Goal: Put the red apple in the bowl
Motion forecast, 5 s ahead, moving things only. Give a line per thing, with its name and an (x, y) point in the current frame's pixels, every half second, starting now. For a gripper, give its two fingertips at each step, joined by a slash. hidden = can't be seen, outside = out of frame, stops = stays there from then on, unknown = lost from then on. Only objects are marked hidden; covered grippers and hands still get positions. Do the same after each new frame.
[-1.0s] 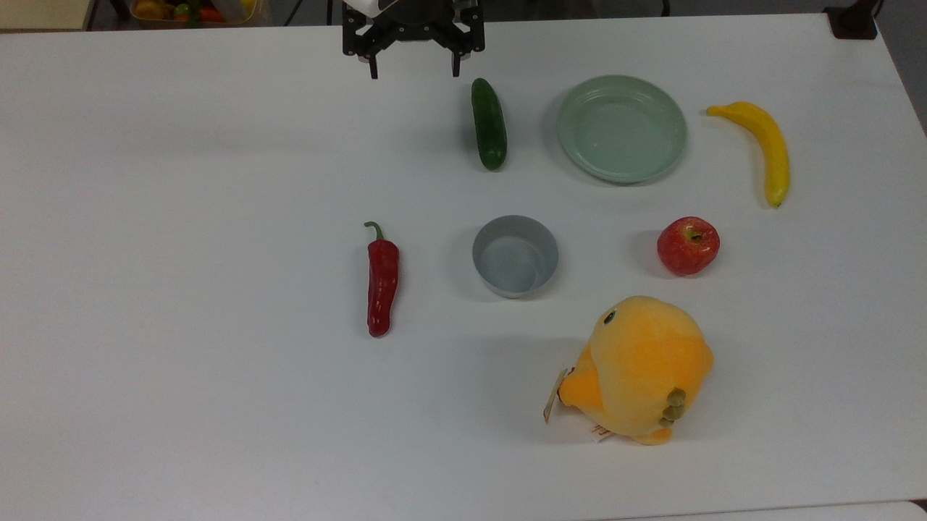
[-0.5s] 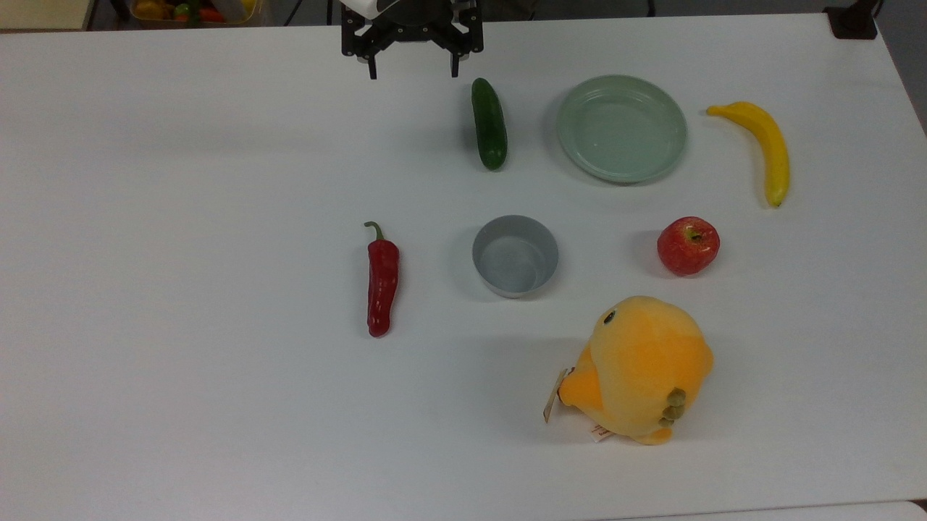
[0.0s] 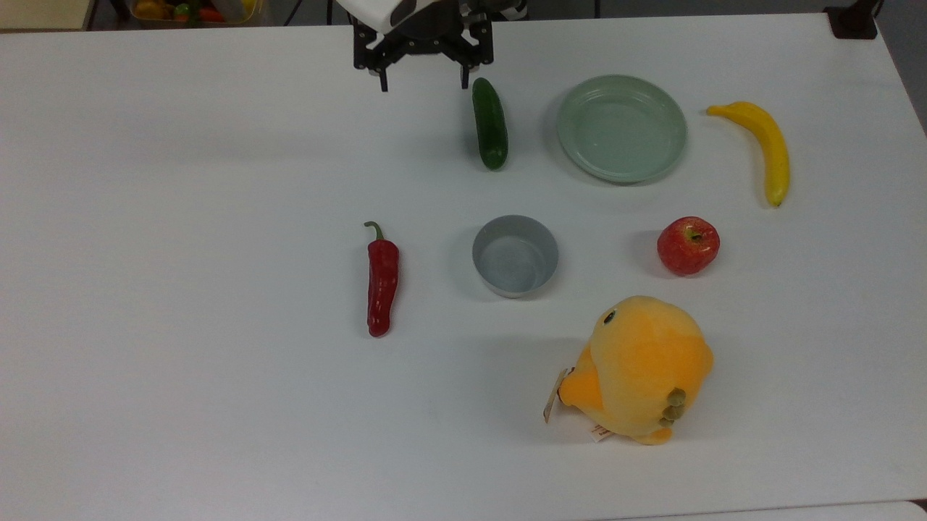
red apple: (688, 246) (688, 246) (688, 246) (688, 246) (688, 246) (688, 246) (689, 246) (692, 247) (662, 223) (575, 212) (517, 228)
gripper: (388, 83)/(461, 81) (507, 138)/(578, 144) (646, 171)/(720, 173) (661, 214)/(733, 214) (666, 230)/(727, 216) (663, 240)/(720, 224) (664, 247)/(715, 231) (672, 250)/(713, 237) (661, 221)/(708, 210) (543, 202)/(594, 198) (489, 222)/(538, 218)

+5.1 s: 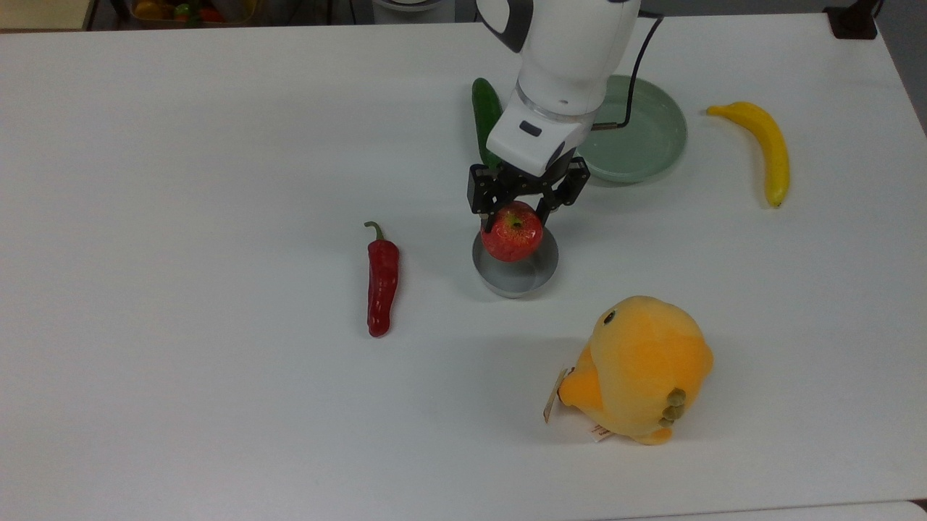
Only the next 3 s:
red apple: (511, 232) (513, 246) (521, 250) stops
gripper: (489, 226)/(537, 222) (493, 235)/(547, 229) (484, 234)/(547, 228) (450, 166)/(520, 170) (347, 64)/(420, 81) (334, 78)/(406, 91) (337, 84)/(410, 92)

